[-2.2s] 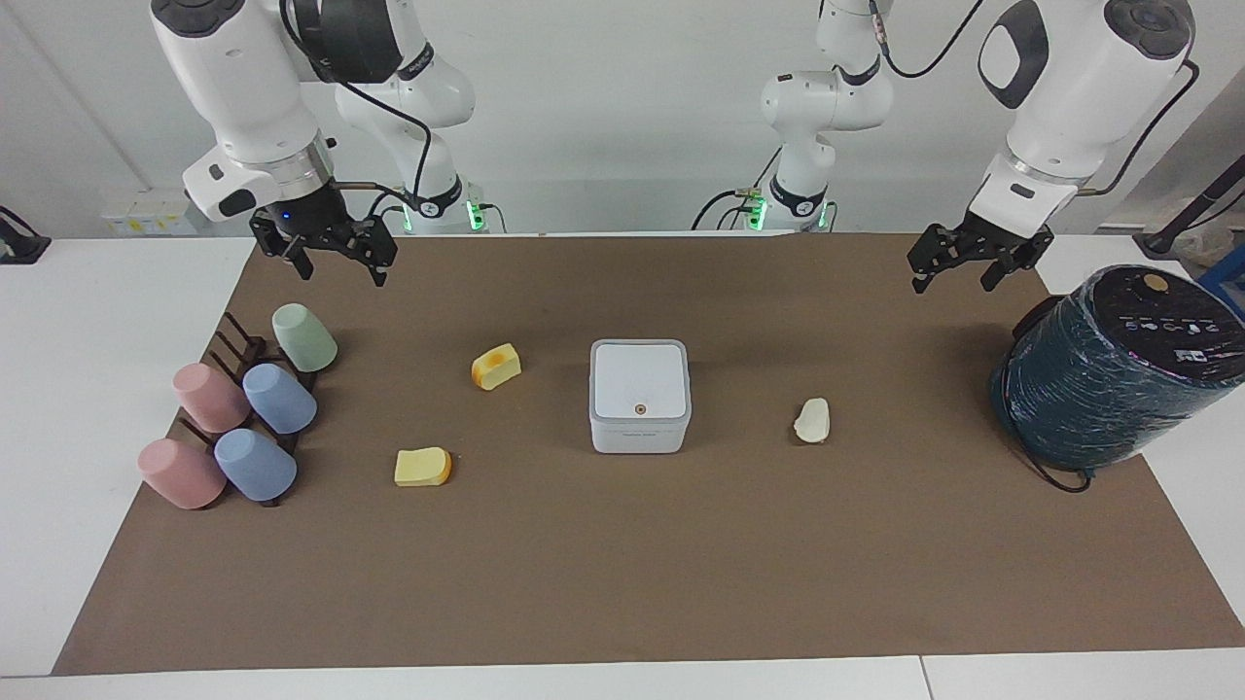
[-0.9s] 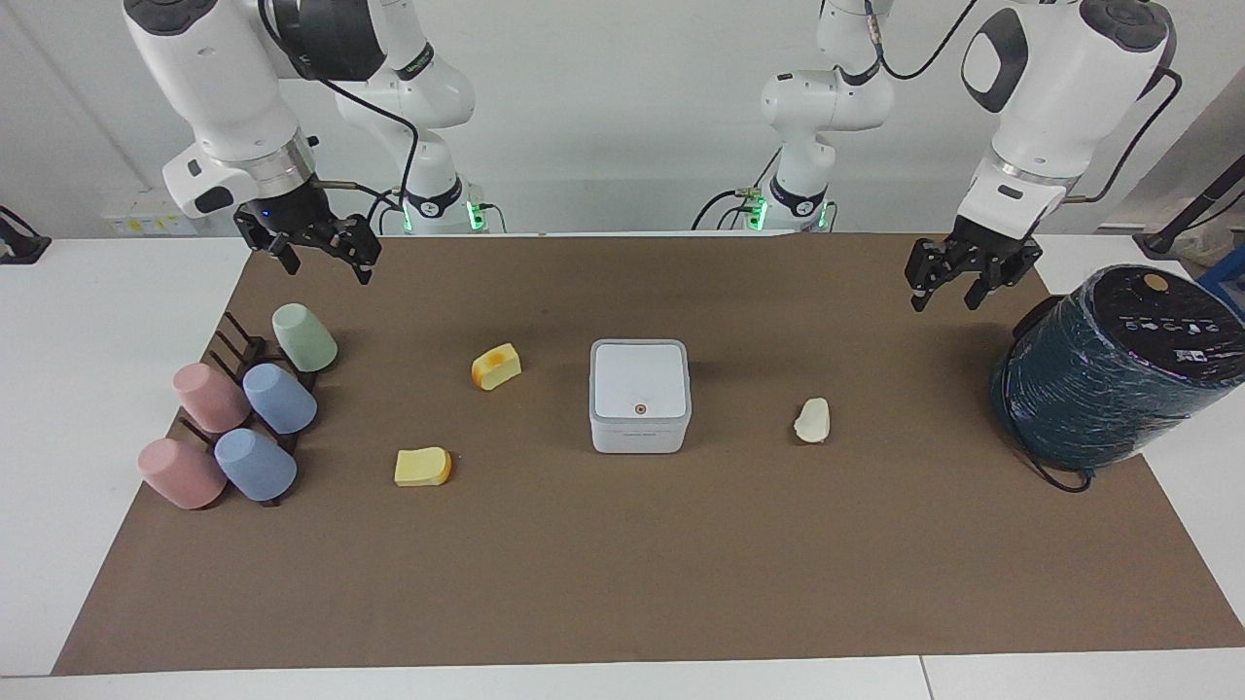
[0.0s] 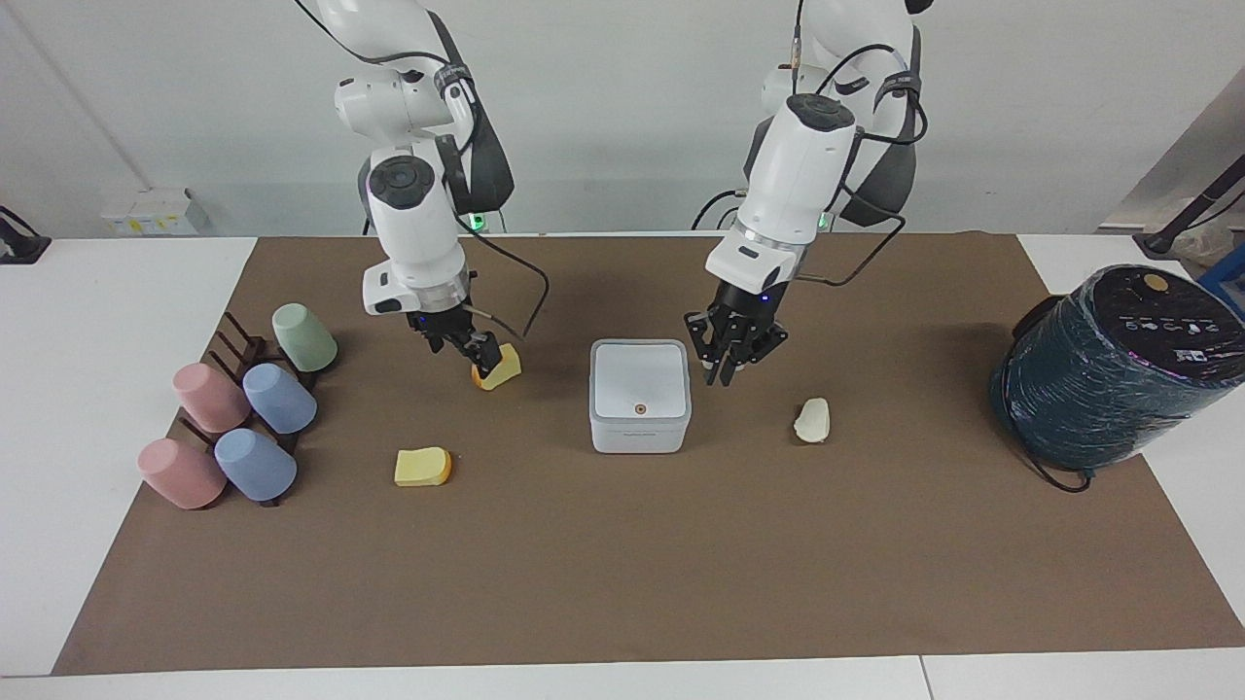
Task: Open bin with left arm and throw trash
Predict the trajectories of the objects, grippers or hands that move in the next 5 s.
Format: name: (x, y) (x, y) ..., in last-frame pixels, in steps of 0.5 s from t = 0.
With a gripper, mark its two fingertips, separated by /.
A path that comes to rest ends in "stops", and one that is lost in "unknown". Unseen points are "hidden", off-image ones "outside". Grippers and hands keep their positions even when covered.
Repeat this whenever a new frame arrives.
yellow sponge piece: (496, 366) (495, 367) (486, 379) (477, 393) (471, 404) (512, 399) (593, 388) (621, 374) (618, 379) (622, 397) (622, 397)
robot's left gripper: (710, 381)/(724, 382) (660, 378)/(666, 379) (629, 396)/(634, 397) (626, 404)/(633, 405) (671, 392)/(681, 393) (767, 391)/(782, 390) (786, 405)/(834, 406) (796, 407)/(853, 411) (788, 415)/(841, 420) (792, 424)/(821, 427) (804, 425)/(809, 426)
robot's right gripper: (438, 350)/(482, 374) (465, 364)/(503, 385) (485, 375)/(497, 382) (466, 399)/(469, 401) (469, 403)/(472, 405) (510, 393)/(514, 395) (601, 390)/(604, 392) (613, 373)/(635, 385) (603, 356)/(646, 379) (567, 378)/(615, 398) (434, 431)/(489, 438)

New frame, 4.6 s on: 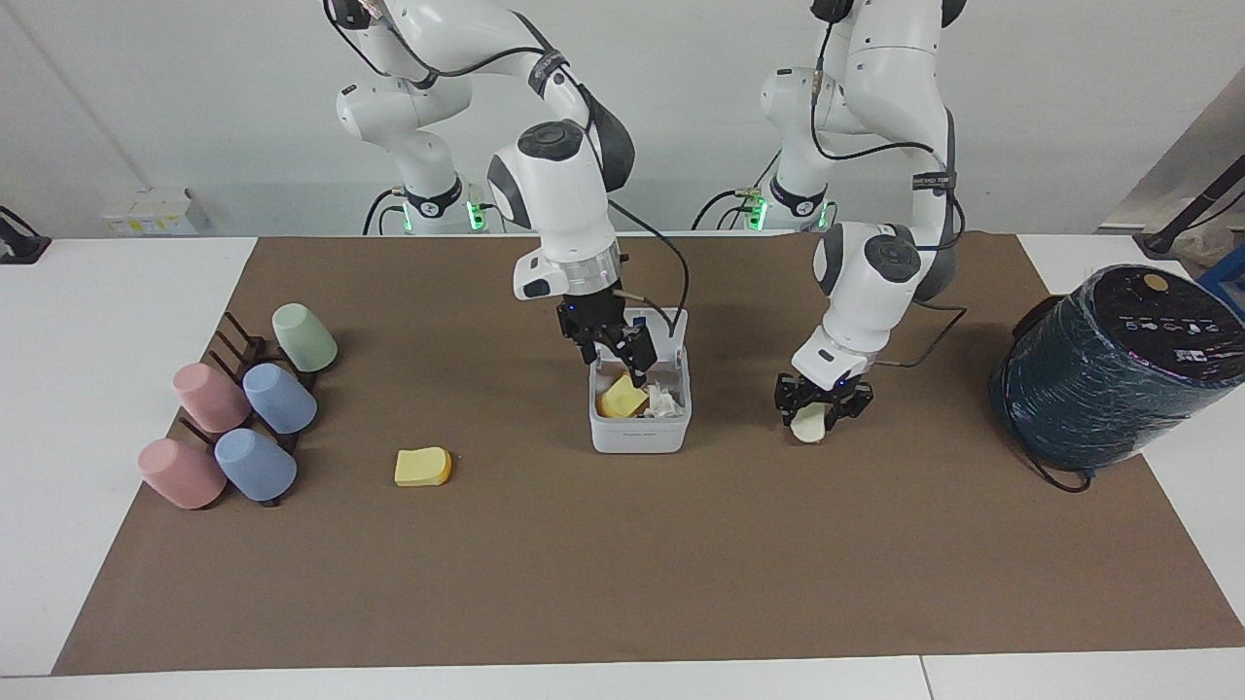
yellow sponge piece: (422, 467) (422, 467) (422, 467) (422, 467) (422, 476) (487, 439) (551, 403) (596, 391) (610, 395) stops
off-white scrap: (809, 420) (803, 424) (749, 397) (659, 367) (650, 385) (647, 392) stops
robot's left gripper: (796, 425)/(818, 427) (805, 425)/(810, 425) (752, 397)/(755, 397) (660, 367)/(664, 367) (644, 381)/(656, 381) (654, 377)/(709, 370) (837, 356)/(896, 345) (943, 308)/(1011, 301) (962, 291)/(1032, 286) (963, 306)/(1034, 304) (956, 305)/(1028, 303)
robot's right gripper: (547, 388)/(596, 407) (425, 437)/(480, 442) (397, 460)/(453, 448) (398, 476)/(452, 462) (416, 480)/(431, 477) (442, 446)/(453, 445) (555, 401)/(566, 401) (601, 389)/(611, 388) (597, 392)/(633, 388) (601, 387)/(648, 380) (600, 382)/(658, 375)

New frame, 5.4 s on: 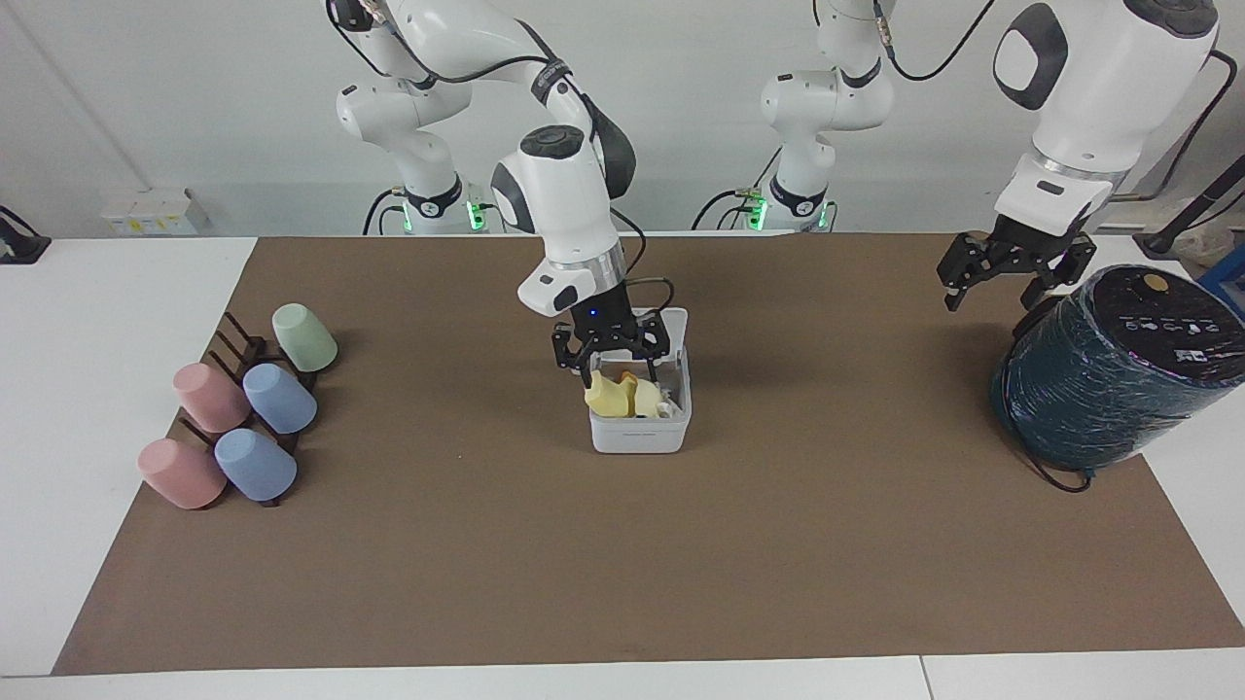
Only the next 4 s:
yellow sponge piece: (609, 395) (605, 395) (611, 397) (628, 388) (640, 379) stops
robot's right gripper: (591, 387)/(651, 380) (561, 412)/(611, 407) (600, 422)/(615, 421) (647, 392)/(664, 393) (643, 387)/(673, 388) (552, 395)/(611, 398) (435, 345)/(497, 352) (343, 310)/(407, 318) (316, 281)/(382, 286)

